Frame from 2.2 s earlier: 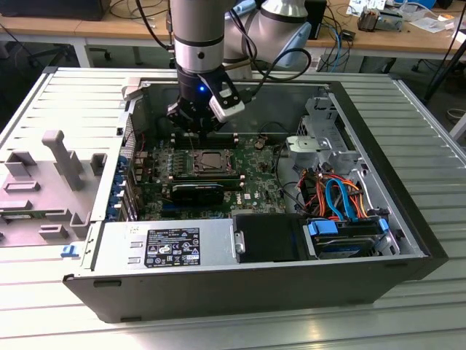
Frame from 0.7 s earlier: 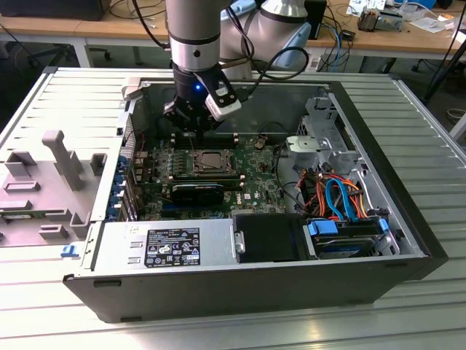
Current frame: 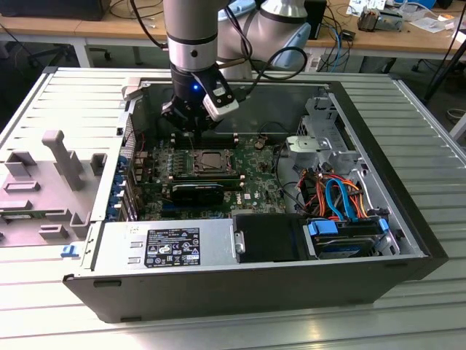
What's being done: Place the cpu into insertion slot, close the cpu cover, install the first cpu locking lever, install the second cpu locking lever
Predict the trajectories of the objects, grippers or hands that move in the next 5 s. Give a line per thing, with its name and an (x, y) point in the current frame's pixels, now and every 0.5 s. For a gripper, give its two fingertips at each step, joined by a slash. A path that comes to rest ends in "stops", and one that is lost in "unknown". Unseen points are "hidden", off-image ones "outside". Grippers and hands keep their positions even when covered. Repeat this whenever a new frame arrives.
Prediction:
gripper: (198, 143)/(198, 143) (197, 143)/(196, 143) (195, 143)/(195, 143) (193, 143)/(193, 143) (192, 143)/(191, 143) (191, 143)/(191, 143) (190, 143)/(190, 143) (189, 143)/(189, 143) (187, 143)/(187, 143) (185, 142)/(185, 142) (183, 138)/(183, 138)

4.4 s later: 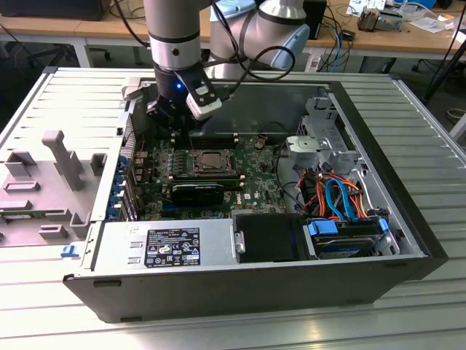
metal cpu locking lever: (191, 141) (191, 141) (191, 141) (191, 141) (192, 141) (193, 141) (196, 141) (205, 143) stops
gripper: (185, 142)/(185, 142) (183, 139)/(183, 139) (182, 135)/(182, 135) (182, 130)/(181, 130) (183, 130)/(183, 130) (188, 130)/(187, 130) (191, 130)/(191, 130) (194, 130)/(194, 130) (195, 130)/(194, 130) (195, 132)/(195, 132) (198, 134)/(198, 134)

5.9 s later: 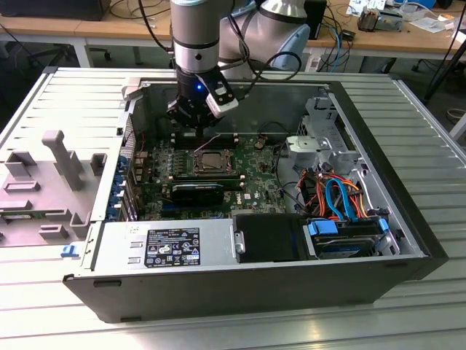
gripper: (200, 139)/(200, 139) (200, 143)/(200, 143) (201, 145)/(200, 145) (203, 146)/(203, 146) (207, 147)/(207, 147) (210, 148)/(210, 149) (211, 149)/(211, 149) (213, 149)/(213, 149) (216, 149)/(216, 149) (218, 149)/(218, 149) (221, 149)/(220, 149)

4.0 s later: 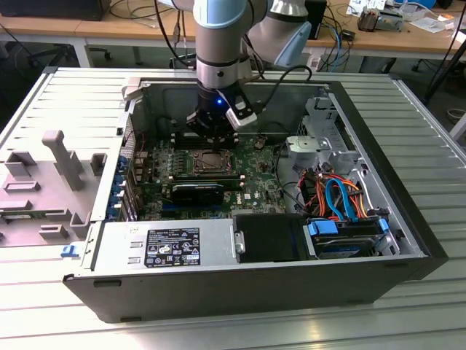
gripper: (216, 149)/(216, 149) (218, 149)/(218, 149) (221, 149)/(220, 149) (223, 150)/(223, 150) (223, 150)/(223, 150) (223, 147)/(223, 147) (219, 146)/(219, 146) (211, 146)/(211, 146) (204, 146)/(204, 146) stops

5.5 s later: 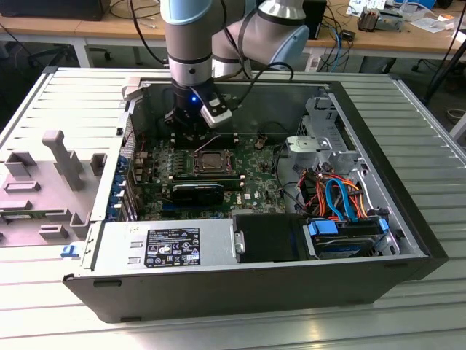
gripper: (196, 146)/(196, 146) (193, 147)/(193, 147) (193, 146)/(193, 146) (194, 147)/(193, 147) (195, 148)/(195, 148) (199, 149)/(198, 149) (202, 150)/(202, 150) (205, 151)/(204, 151) (207, 151)/(207, 151) (212, 151)/(212, 151) (217, 151)/(217, 151)

